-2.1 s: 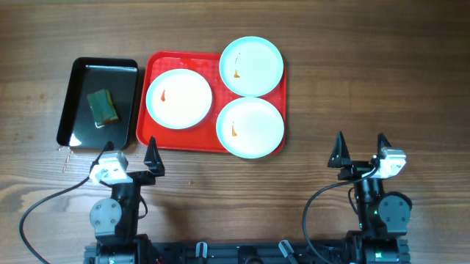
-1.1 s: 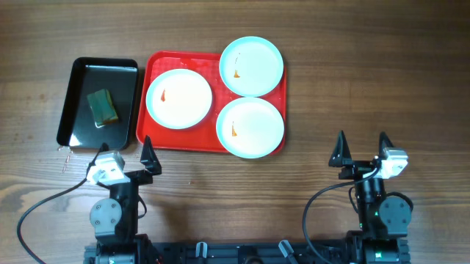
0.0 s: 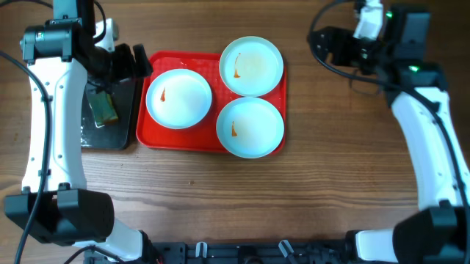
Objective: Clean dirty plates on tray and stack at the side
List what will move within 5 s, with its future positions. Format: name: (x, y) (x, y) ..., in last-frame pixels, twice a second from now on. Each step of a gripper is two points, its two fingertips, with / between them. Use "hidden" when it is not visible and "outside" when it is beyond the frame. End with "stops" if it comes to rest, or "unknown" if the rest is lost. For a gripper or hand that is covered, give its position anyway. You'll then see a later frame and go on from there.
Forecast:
green sponge: (103, 108) (103, 108) (103, 108) (103, 108) (103, 108) (107, 113) (95, 95) (122, 92) (156, 92) (162, 88) (153, 83)
robot's left gripper: (113, 82)/(151, 70) (65, 77)/(103, 58) (78, 93)/(110, 75) (98, 106)/(117, 97) (87, 105)/(113, 94) (101, 111)/(113, 105) (94, 90)/(94, 90) (127, 76)/(127, 76) (174, 76)/(174, 76) (155, 102)/(155, 102) (160, 96)/(160, 96)
robot's right gripper: (307, 37)/(335, 41) (205, 87)/(219, 87) (210, 95)/(210, 95) (209, 95)/(209, 95) stops

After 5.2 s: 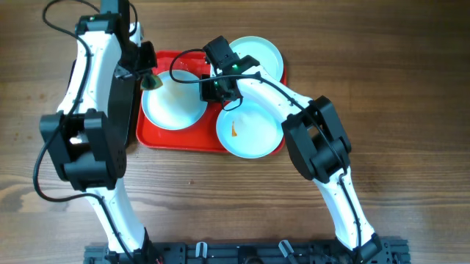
light blue plate: (174, 100) (185, 95) (206, 72) (222, 47) (279, 50) (325, 78) (349, 97) stops
light blue plate: (250, 128) (250, 128) (250, 128) (250, 128) (250, 128) (250, 128) (250, 128) (231, 125) (200, 119) (193, 112) (192, 103)
robot's right gripper: (206, 96)/(206, 96) (203, 102)/(203, 102) (233, 65)/(233, 65) (245, 48)/(245, 48) (282, 53)/(282, 53) (377, 113)/(378, 113) (283, 100)/(296, 105) (276, 144)/(280, 145) (225, 114)/(225, 114) (216, 100)/(225, 99) (222, 105)/(225, 105)

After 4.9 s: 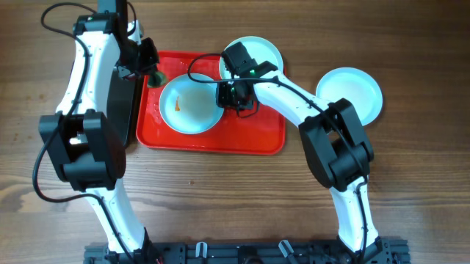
green sponge: (156, 78) (185, 94) (185, 103) (178, 107) (185, 112) (180, 110) (154, 89) (147, 80) stops
light blue plate: (192, 103) (192, 103) (192, 103) (191, 104) (191, 104) (190, 103) (188, 102) (206, 94) (215, 70) (220, 97) (319, 94)
robot's left gripper: (156, 70)/(156, 70) (188, 94)/(189, 94) (191, 97)/(192, 97) (165, 89)/(165, 89) (190, 94)/(190, 94) (166, 98)/(166, 98) (147, 68)/(147, 68) stops
robot's right gripper: (219, 103)/(227, 104) (223, 105)/(224, 105) (224, 105)/(224, 105) (220, 104)/(220, 104) (222, 105)/(222, 105) (222, 105)/(222, 105) (221, 105)/(223, 106) (240, 88)/(240, 88) (241, 68)/(241, 68) (239, 78)/(239, 78) (369, 91)/(369, 91)

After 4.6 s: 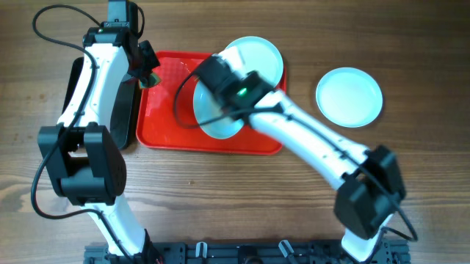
green sponge: (149, 80) (149, 80) (150, 78) (150, 78) (150, 78) (150, 79) (154, 79) (175, 84) (194, 91) (192, 91) (204, 93)
light blue plate: (221, 105) (344, 91) (350, 97) stops
light blue plate: (251, 67) (251, 67) (251, 67) (236, 78) (221, 90) (211, 96) (209, 93) (207, 89) stops
robot's left gripper: (144, 70)/(144, 70) (144, 70)/(144, 70) (144, 69)/(144, 69) (144, 69)/(144, 69) (144, 69)/(145, 69) (145, 68)/(145, 68) (145, 69)/(145, 69) (175, 75)/(175, 75) (199, 101)/(199, 101) (200, 74)/(200, 74) (208, 99)/(208, 99)
robot's right gripper: (247, 85)/(247, 85) (377, 102)/(377, 103) (306, 64)/(322, 70) (262, 90)/(266, 93) (228, 80)/(246, 81) (231, 83)/(239, 81) (230, 92)/(243, 95) (238, 93)/(238, 93) stops

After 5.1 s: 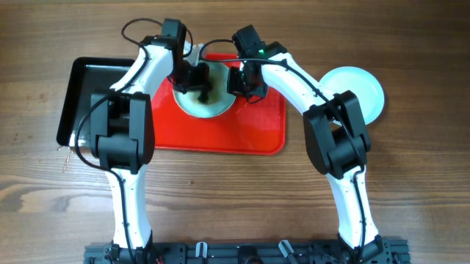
green sponge: (208, 94) (188, 110) (192, 89) (173, 80) (162, 74) (163, 75) (163, 75) (163, 75) (157, 78) (114, 100) (101, 109)
light blue plate: (204, 89) (202, 95) (203, 89) (204, 94) (217, 89) (237, 71) (241, 70) (299, 85) (352, 91) (350, 97) (350, 97)
robot's left gripper: (209, 90)/(209, 90) (190, 104)/(190, 104) (191, 81)/(191, 81) (153, 57)/(154, 57) (158, 65)/(158, 65) (160, 65)/(160, 65) (160, 65)/(160, 65) (160, 65)/(160, 65) (161, 64)/(161, 64) (87, 91)/(87, 91) (76, 98)/(106, 77)
robot's right gripper: (236, 93)/(236, 93) (234, 93)/(234, 93) (235, 93)/(235, 93) (230, 92)/(235, 93) (262, 89)/(262, 89) (255, 63)/(256, 63) (241, 76)/(241, 76) (339, 69)/(339, 69) (364, 92)/(368, 95) (330, 85)/(340, 89) (332, 73)/(342, 76)

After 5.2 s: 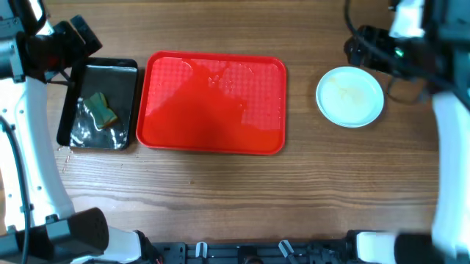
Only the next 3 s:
robot's left gripper: (56, 61)/(93, 38) (59, 61)/(97, 38) (59, 62)/(97, 38) (59, 62)/(97, 39) (59, 60)/(97, 38) (100, 133)/(137, 122) (107, 143)/(145, 137)
robot's right gripper: (345, 45)/(382, 54) (368, 32)/(412, 44) (339, 126)/(376, 125) (337, 133)/(372, 136) stops

